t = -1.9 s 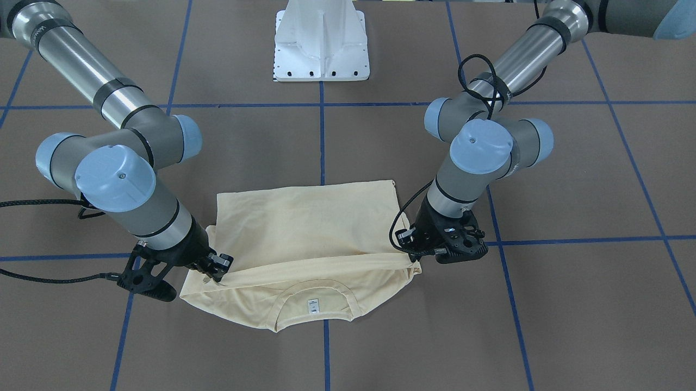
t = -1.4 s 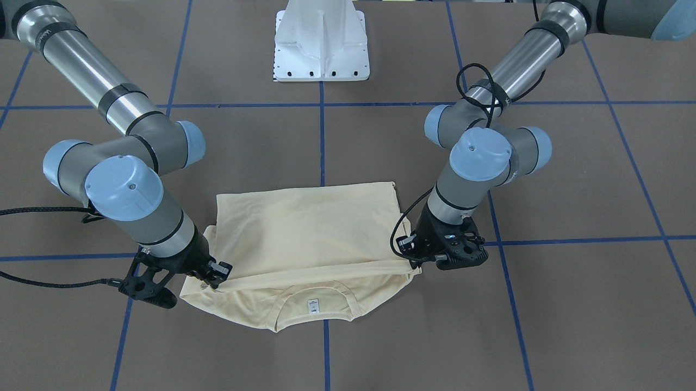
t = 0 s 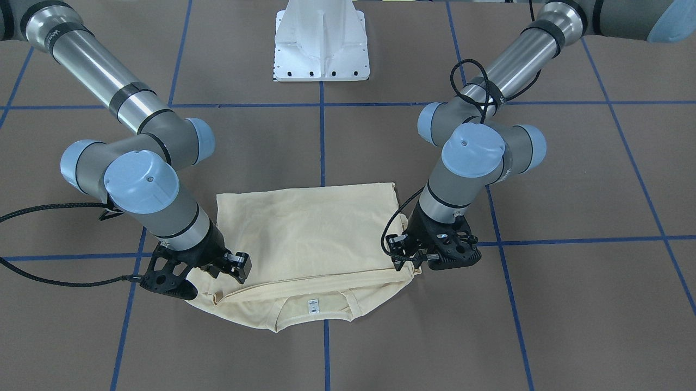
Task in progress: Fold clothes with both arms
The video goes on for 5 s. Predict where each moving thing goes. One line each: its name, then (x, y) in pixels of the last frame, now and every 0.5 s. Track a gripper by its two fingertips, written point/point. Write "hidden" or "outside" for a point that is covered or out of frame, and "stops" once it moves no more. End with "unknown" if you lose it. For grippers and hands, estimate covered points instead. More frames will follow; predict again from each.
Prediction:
cream T-shirt: (304, 253) (304, 253) (304, 253) (304, 253) (304, 253) (304, 253) (304, 253) (304, 253) (303, 250) (294, 232) (272, 196)
robot's left gripper: (412, 266)/(398, 268) (435, 255)/(398, 259) (438, 247)/(400, 251) (442, 244)/(403, 248) stops
robot's right gripper: (242, 279)/(220, 275) (247, 250)/(208, 247) (236, 205)/(201, 202) (245, 196)/(212, 193) (244, 201)/(212, 197) (242, 203)/(213, 199) (242, 204)/(214, 200) (237, 204)/(222, 202) (231, 201)/(229, 200) (226, 172)/(224, 172) (211, 126)/(209, 126)

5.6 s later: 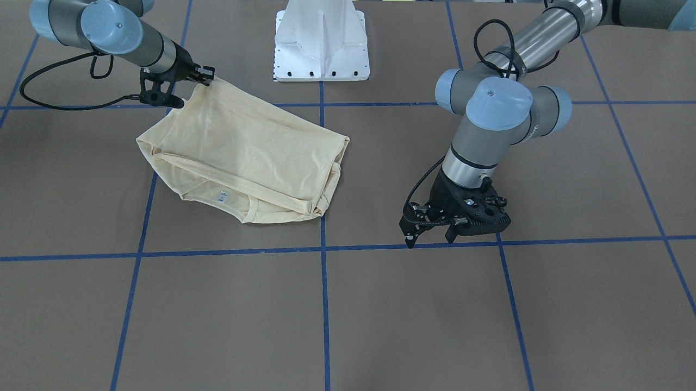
robot's left gripper: (446, 241)/(409, 246) (446, 240)/(409, 244) (431, 214)/(395, 214) (389, 154)/(358, 153) (357, 124)/(330, 124) (357, 125)/(330, 126) (356, 129)/(331, 130) (355, 135)/(330, 136) (349, 141)/(325, 143) stops
robot's right gripper: (208, 83)/(207, 83) (216, 72)/(210, 71) (234, 88)/(205, 83) (216, 121)/(184, 114) (209, 134)/(176, 127) stops

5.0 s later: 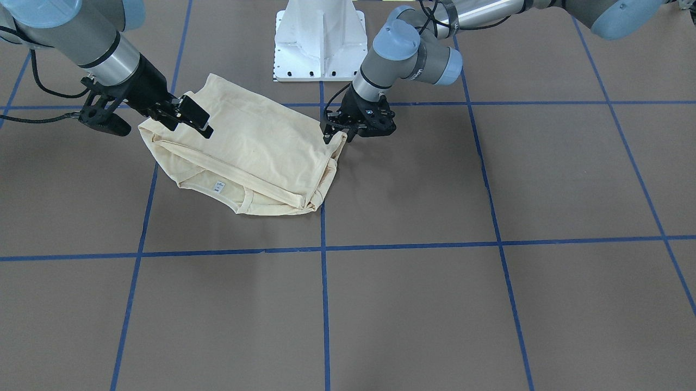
cream T-shirt: (245, 149) (245, 149) (245, 149) (248, 152) (261, 161) (273, 172) (288, 192) (300, 209) (303, 214) (307, 218) (309, 220)
robot's left gripper: (345, 141)/(325, 143) (342, 141)/(326, 142) (334, 139)/(331, 140) (335, 139)/(335, 139) (356, 168)/(355, 168) (357, 205)/(356, 205) (367, 246)/(366, 246) (370, 279)/(369, 279) (366, 291)/(365, 292) (398, 285)/(367, 286) (449, 247)/(414, 246)
robot's right gripper: (210, 135)/(177, 128) (210, 134)/(177, 128) (210, 135)/(177, 128) (209, 135)/(177, 128) (210, 134)/(177, 128) (210, 135)/(178, 129) (210, 136)/(178, 129) (211, 138)/(178, 131) (211, 139)/(179, 132) (236, 142)/(201, 138) (273, 138)/(234, 140)

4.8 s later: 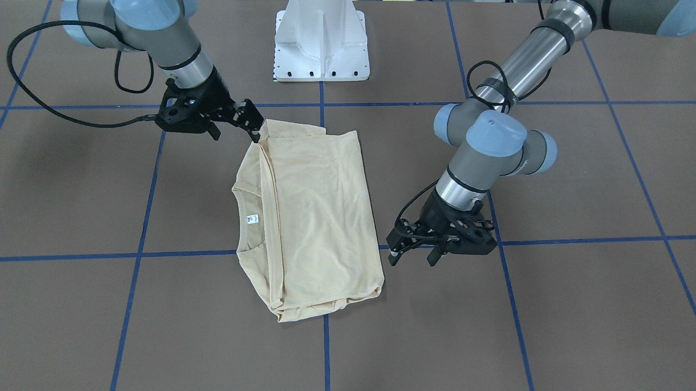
robot's left gripper: (427, 265)/(390, 264) (468, 227)/(432, 224) (476, 213)/(438, 210) (473, 213)/(435, 210) (471, 213)/(433, 209) (465, 212)/(428, 209) (463, 212)/(426, 209) (462, 211)/(425, 208) (460, 212)/(423, 208) stops
robot's right gripper: (256, 140)/(220, 138) (278, 140)/(240, 145) (274, 147)/(238, 155) (271, 148)/(236, 156) (265, 150)/(230, 157) (257, 152)/(221, 159) (247, 157)/(211, 164) (262, 172)/(224, 180) (278, 211)/(240, 220) (266, 226)/(227, 236) (251, 235)/(211, 244)

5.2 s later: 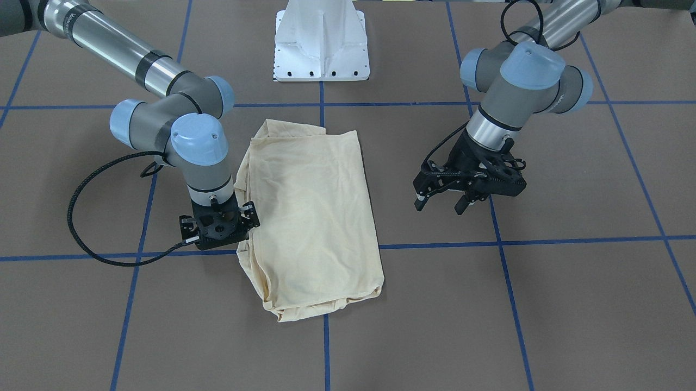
robot's left gripper: (455, 213)/(418, 209) (437, 201)/(401, 197) (384, 156)/(354, 156) (361, 141)/(334, 141) (361, 140)/(334, 142) (358, 139)/(332, 140) (356, 138)/(331, 139) (347, 139)/(333, 139) (341, 139)/(339, 140) stops
robot's right gripper: (245, 237)/(204, 247) (244, 229)/(203, 240) (242, 217)/(200, 228) (230, 196)/(189, 205) (230, 193)/(189, 199) (230, 193)/(189, 199) (230, 192)/(189, 199) (229, 189)/(188, 195) (228, 185)/(187, 190) (262, 168)/(224, 169) (285, 157)/(251, 150)

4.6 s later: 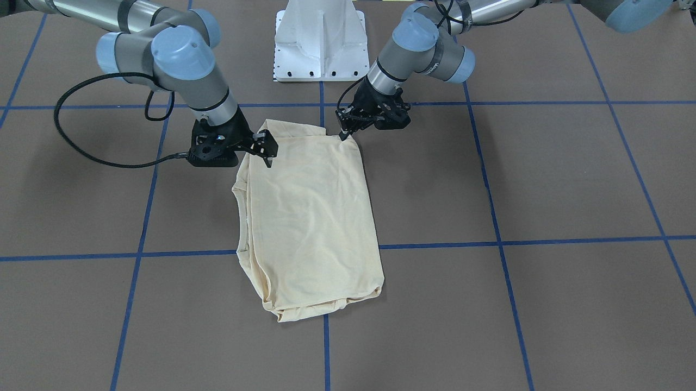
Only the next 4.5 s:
robot's right gripper: (270, 165)/(233, 164) (286, 154)/(252, 145) (284, 143)/(254, 130) (283, 138)/(253, 125) (282, 141)/(252, 128) (282, 144)/(252, 130) (281, 147)/(252, 133) (280, 147)/(253, 134) (277, 146)/(254, 135) (274, 145)/(258, 137)

